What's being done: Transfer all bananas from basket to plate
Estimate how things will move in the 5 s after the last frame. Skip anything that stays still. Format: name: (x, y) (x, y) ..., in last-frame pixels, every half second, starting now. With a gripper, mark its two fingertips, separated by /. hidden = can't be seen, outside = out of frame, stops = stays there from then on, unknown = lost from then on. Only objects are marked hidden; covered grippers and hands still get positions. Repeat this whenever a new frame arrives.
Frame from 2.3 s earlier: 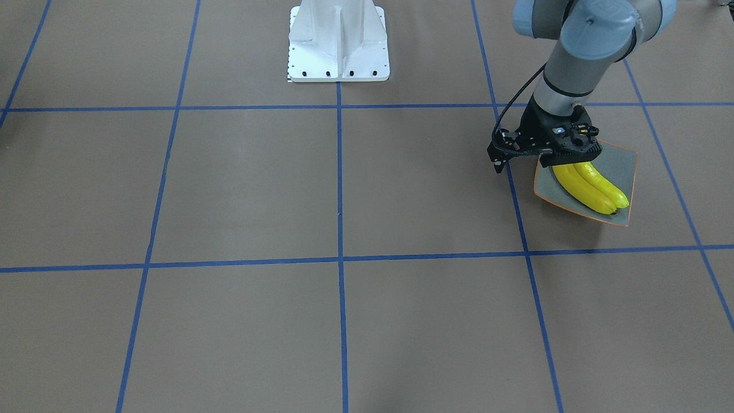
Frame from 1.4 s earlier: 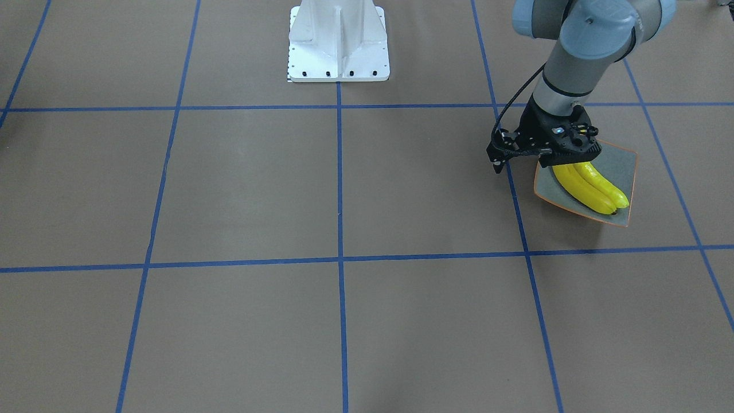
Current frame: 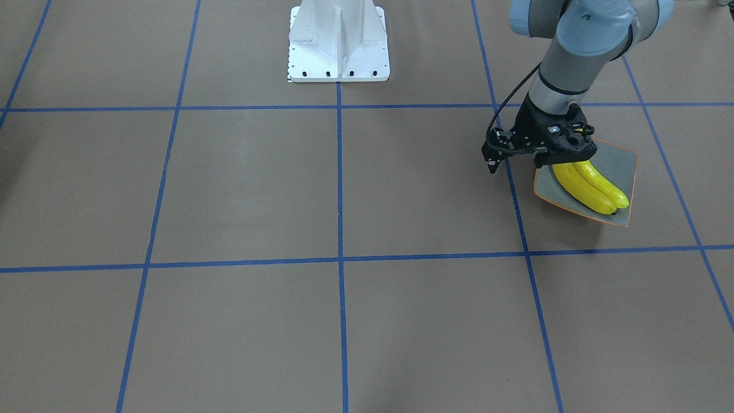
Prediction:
yellow banana: hidden hidden (23, 207) (111, 200) (199, 192) (264, 184) (284, 174) (288, 167) (290, 162) (290, 161) (298, 163)
robot's left gripper: (534, 166)/(492, 170) (502, 178)/(459, 179) (432, 185)/(390, 180) (374, 171)/(331, 156) (330, 159)/(287, 135) (313, 154)/(272, 127) (308, 150)/(267, 122) (303, 146)/(263, 118) (302, 146)/(263, 118) (297, 144)/(264, 120) (288, 142)/(270, 130)
robot's right gripper: outside outside (20, 233)/(4, 235) (152, 230)/(136, 232) (228, 221)/(211, 223) (271, 203)/(255, 206) (290, 193)/(273, 198) (295, 187)/(278, 192) (296, 179)/(280, 184) stops

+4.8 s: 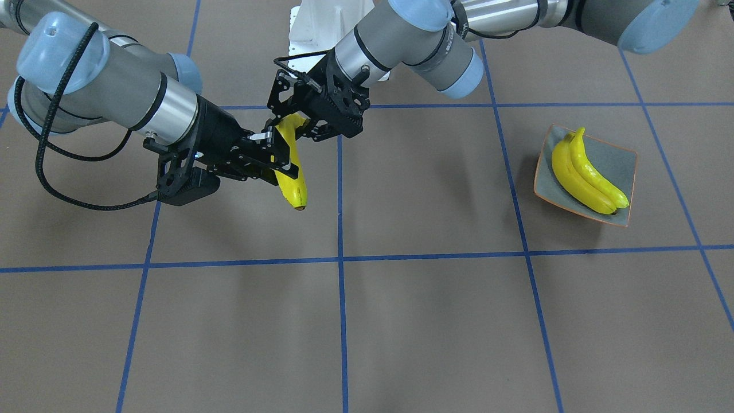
yellow banana: (290, 159) (310, 167) (337, 175) (456, 185) (567, 191) (645, 180) (651, 171) (640, 166) (633, 164) (620, 166) (600, 171)
robot's left gripper: (287, 141)/(269, 128) (288, 142)/(270, 130) (332, 154)/(314, 144) (441, 170)/(423, 167) (558, 169)/(538, 171) (637, 153)/(614, 159) (656, 146)/(634, 149) (634, 147)/(613, 149) (631, 146)/(610, 149) (625, 144)/(603, 146) (630, 142)/(586, 146)
robot's right gripper: (296, 175)/(280, 181) (299, 168)/(268, 181) (238, 181)/(202, 195) (166, 212)/(132, 222) (156, 217)/(122, 225) stops

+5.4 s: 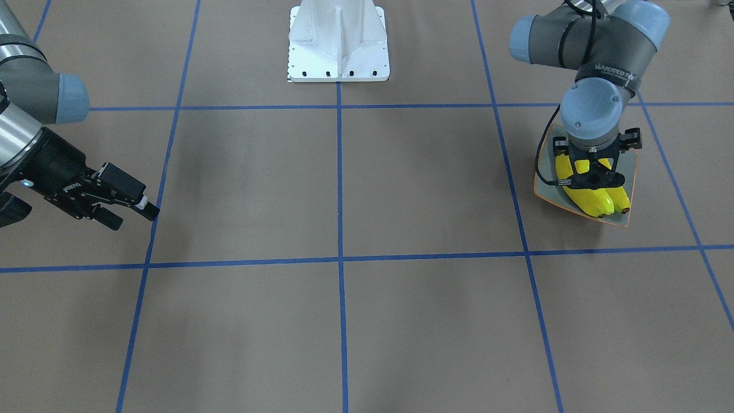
robot's left gripper: (620, 149)/(573, 153) (580, 158)/(531, 158) (536, 160)/(489, 158) (529, 160)/(482, 159) (520, 160)/(474, 158) (508, 160)/(464, 159) (506, 161)/(462, 160) stops
robot's right gripper: (155, 217)/(120, 226) (85, 224)/(53, 228) outside outside outside outside outside outside outside outside outside

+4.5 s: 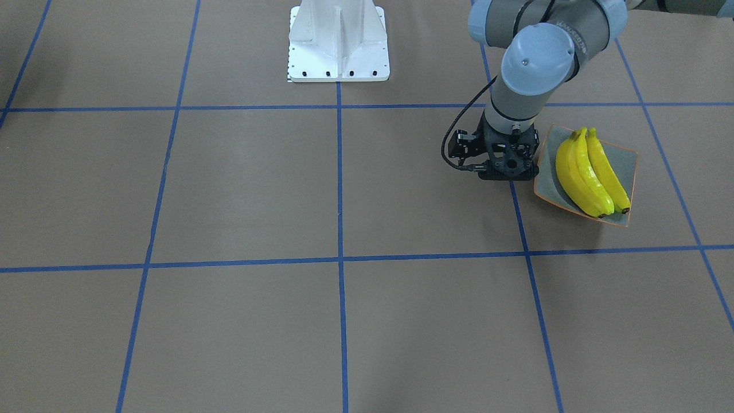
yellow banana: hidden hidden hidden hidden hidden hidden (80, 232) (160, 213) (250, 189) (283, 172) (298, 164)
robot's left gripper: (505, 163)/(462, 162) (505, 165)/(462, 164) (505, 167)/(462, 165) (504, 168)/(461, 166) (501, 172)/(458, 170) (483, 189)/(441, 186) (448, 210)/(407, 204) (402, 211)/(362, 198) (360, 191)/(321, 168) (337, 174)/(299, 148) (325, 165)/(286, 139)
robot's right gripper: outside outside outside outside outside outside (23, 196)/outside (192, 177)/(174, 186) (265, 150)/(249, 161) (293, 134)/(278, 147) (305, 124)/(290, 137)

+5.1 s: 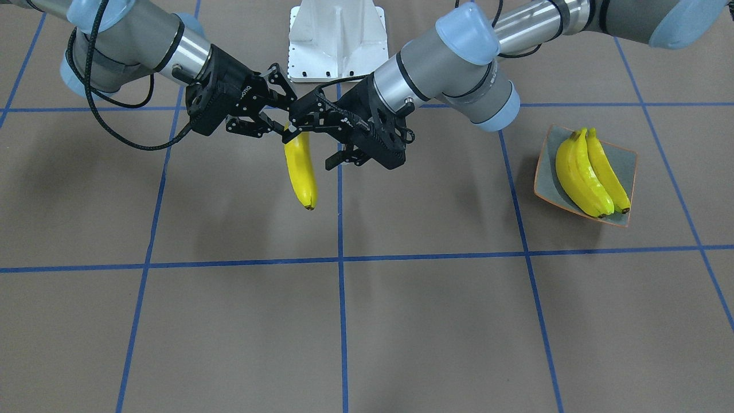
yellow banana: (300, 163) (305, 162) (309, 161) (317, 164) (330, 171) (368, 175) (457, 173) (524, 168) (559, 157) (571, 158) (576, 161)
robot's left gripper: (325, 165)/(286, 139) (322, 162)/(283, 138) (318, 160)/(282, 137) (309, 157)/(286, 143) (307, 157)/(290, 147) (362, 176)/(344, 170) (456, 173)/(436, 172) (531, 159)/(510, 164) (563, 156)/(543, 162) (578, 165)/(559, 172) (583, 169)/(564, 176)
robot's right gripper: (306, 122)/(291, 136) (311, 123)/(296, 137) (317, 121)/(302, 136) (318, 118)/(303, 133) (303, 90)/(273, 124) (231, 120)/(200, 150) (192, 163)/(159, 185) (167, 182)/(133, 200) (151, 193)/(116, 208) stops

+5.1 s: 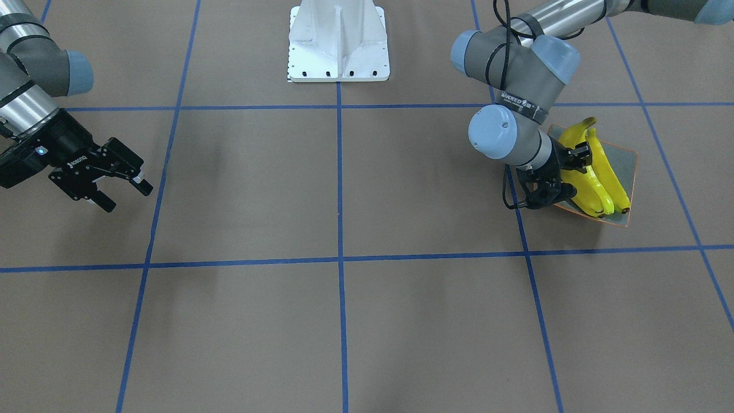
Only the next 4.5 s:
yellow banana: (577, 162) (573, 190) stops
robot's left gripper: (583, 169)/(565, 176) (594, 165)/(553, 180) (596, 167)/(552, 180) (577, 169)/(528, 176) (584, 196)/(536, 193) (670, 219)/(623, 211) (720, 210)/(675, 204) outside/(689, 196) outside/(695, 193) outside/(693, 193)
robot's right gripper: (148, 194)/(113, 209) (144, 194)/(109, 209) (139, 194)/(104, 209) (94, 200)/(59, 214) (20, 225)/outside outside outside outside outside outside

